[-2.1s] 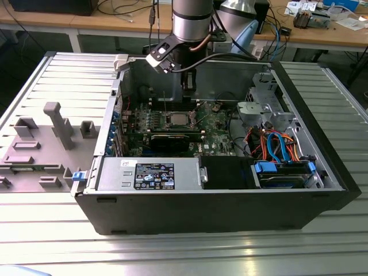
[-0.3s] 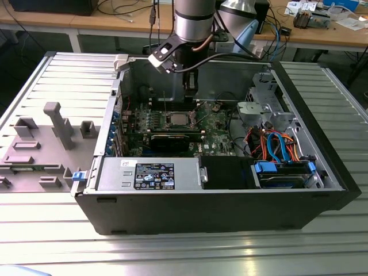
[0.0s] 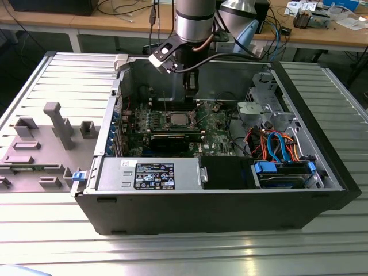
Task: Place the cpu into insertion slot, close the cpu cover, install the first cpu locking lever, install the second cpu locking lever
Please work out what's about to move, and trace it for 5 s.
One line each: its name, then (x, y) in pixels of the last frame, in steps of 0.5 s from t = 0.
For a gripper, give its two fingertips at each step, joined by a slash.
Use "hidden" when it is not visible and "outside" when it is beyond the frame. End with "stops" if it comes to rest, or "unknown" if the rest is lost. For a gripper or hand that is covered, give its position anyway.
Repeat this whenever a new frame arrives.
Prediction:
gripper: (188, 102)/(188, 102) (188, 103)/(188, 102) (189, 103)/(189, 102) (189, 103)/(189, 102) (190, 103)/(190, 102) (190, 103)/(190, 102) (191, 103)/(191, 102) (191, 103)/(191, 102) (193, 103)/(193, 102) (195, 103)/(195, 102) (198, 103)/(198, 103)

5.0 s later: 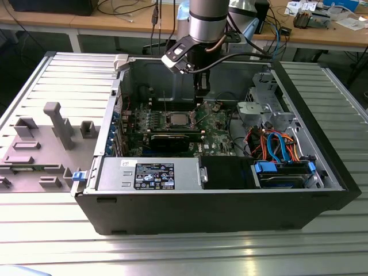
gripper: (198, 103)/(198, 103) (198, 103)/(198, 103) (198, 103)/(198, 103) (199, 103)/(199, 103) (200, 103)/(200, 103) (201, 103)/(201, 103) (203, 103)/(203, 103) stops

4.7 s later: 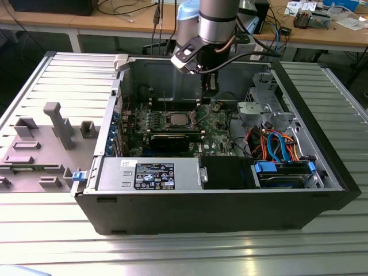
gripper: (205, 104)/(205, 103) (207, 104)/(207, 104) (209, 104)/(209, 104) (211, 105)/(211, 104) (213, 105)/(213, 105) (215, 106)/(214, 106) (215, 107)/(215, 107) stops

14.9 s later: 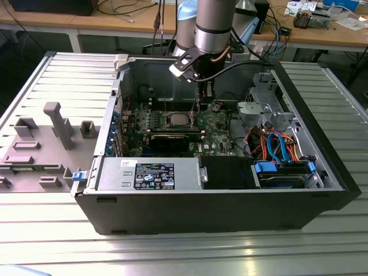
metal CPU socket cover: (194, 110) (194, 110) (193, 109) (192, 110) (190, 110) (187, 111) (184, 112) (179, 119) stops

